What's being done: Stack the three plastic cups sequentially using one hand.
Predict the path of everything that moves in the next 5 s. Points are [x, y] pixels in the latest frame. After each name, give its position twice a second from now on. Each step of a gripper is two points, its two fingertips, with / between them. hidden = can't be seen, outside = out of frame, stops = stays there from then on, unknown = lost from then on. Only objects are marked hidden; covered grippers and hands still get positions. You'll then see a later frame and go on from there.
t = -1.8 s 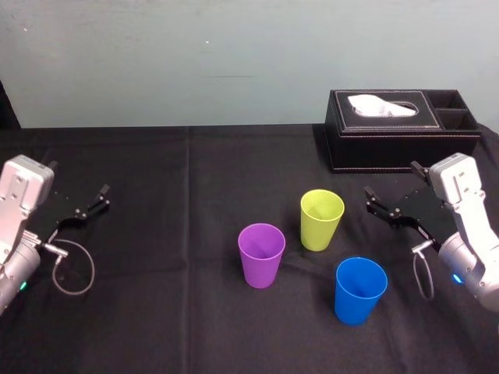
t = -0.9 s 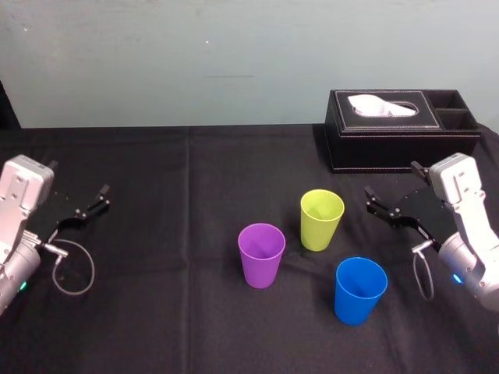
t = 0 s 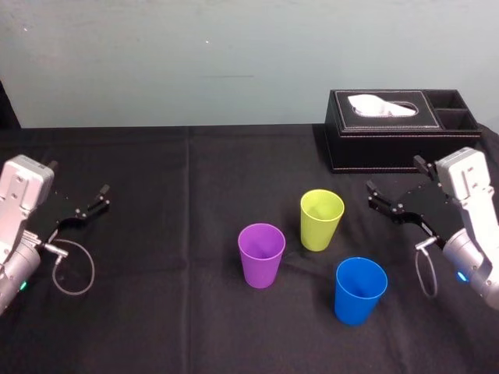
robot's right gripper: [368, 179]/[412, 157] [374, 175]/[419, 150] [377, 184]/[422, 155] [376, 209]/[419, 178] [380, 238]/[423, 207] [385, 269]/[426, 236] [376, 300]/[415, 266] [366, 312]/[405, 279] [357, 313]/[396, 281] [353, 308]/[392, 277] [346, 304]/[385, 273]

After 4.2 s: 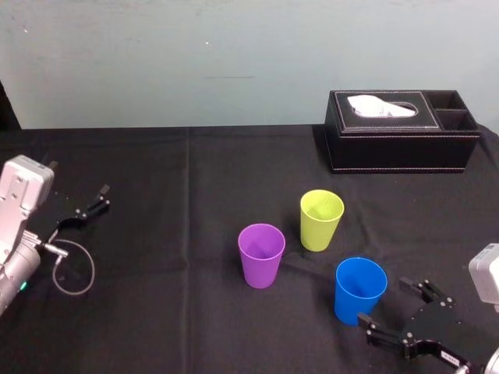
blue plastic cup: [359, 290] [359, 290] [359, 290] [359, 290] [359, 290] [359, 290] [359, 290] [361, 288] [361, 286] [365, 273] [364, 244]
robot's right gripper: [356, 312]/[394, 280] [350, 306]/[389, 275] [345, 301]/[384, 271] [340, 299]/[379, 269] [336, 295]/[376, 265] [335, 294]/[375, 264] [336, 293]/[375, 264] [340, 289]/[370, 266] [340, 289]/[369, 267] [344, 276]/[374, 254] [349, 243]/[380, 219]

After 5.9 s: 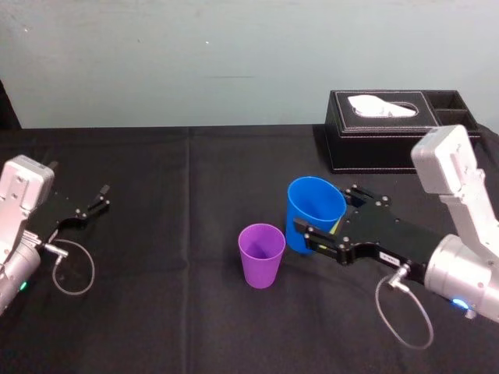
blue plastic cup: [314, 213] [299, 214] [284, 215] [271, 216] [268, 219] [266, 222] [264, 226] [264, 229] [264, 235] [262, 249] [262, 249]
robot's right gripper: [293, 217]/[322, 189] [272, 212]/[301, 184] [260, 217]/[287, 190] [250, 220]/[278, 192] [248, 223]/[275, 195] [246, 225]/[273, 198] [245, 229]/[271, 202] [244, 232]/[271, 205] [242, 234]/[273, 203] [240, 237]/[276, 201] [244, 231]/[281, 195]

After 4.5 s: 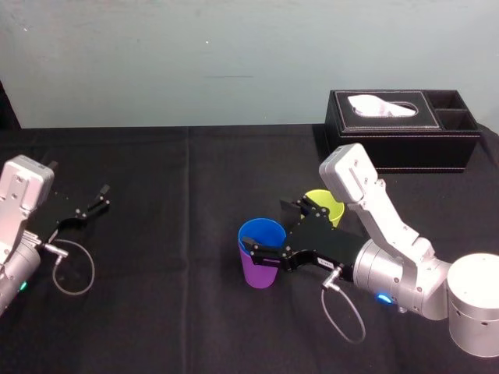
robot's right gripper: [240, 237]/[276, 201] [244, 231]/[281, 195] [279, 214]/[317, 181] [316, 217]/[356, 189] [318, 236]/[358, 211] [315, 243]/[354, 220] [312, 240]/[352, 217] [309, 235]/[349, 213] [308, 232]/[348, 210] [301, 227]/[340, 207] [297, 223]/[337, 203]

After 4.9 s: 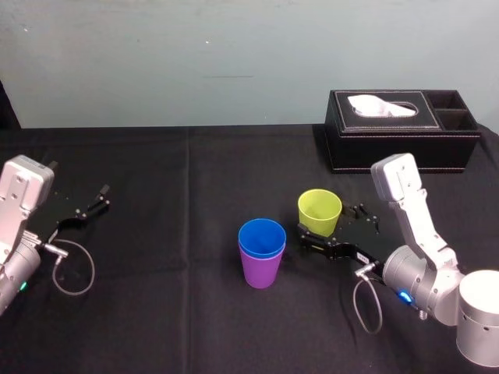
lime green plastic cup: [319, 218] [320, 219] [320, 219] [320, 219] [320, 218] [320, 218] [326, 208] [320, 196] [310, 183] [297, 186] [282, 199]
robot's right gripper: [297, 223]/[337, 203] [297, 221]/[336, 201] [295, 221]/[334, 201] [295, 221]/[334, 201] [300, 218]/[329, 203] [300, 218]/[329, 203] [306, 208]/[335, 193] [314, 188]/[345, 170] [296, 174]/[327, 154] [264, 193]/[294, 169] [248, 208]/[277, 183]

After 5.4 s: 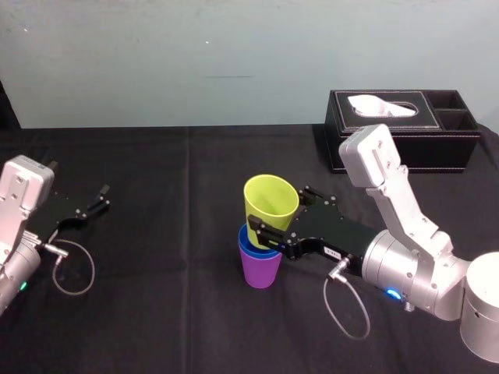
lime green plastic cup: [270, 210] [269, 213] [268, 217] [266, 220] [265, 224] [265, 224] [263, 240] [262, 244] stops
robot's right gripper: [247, 214]/[277, 189] [250, 218]/[279, 193] [248, 222]/[277, 197] [245, 225]/[274, 200] [244, 228]/[273, 204] [244, 228]/[273, 204] [240, 232]/[278, 200] [240, 232]/[279, 200] [272, 210]/[313, 178] [316, 217]/[357, 185] [327, 224]/[368, 194]

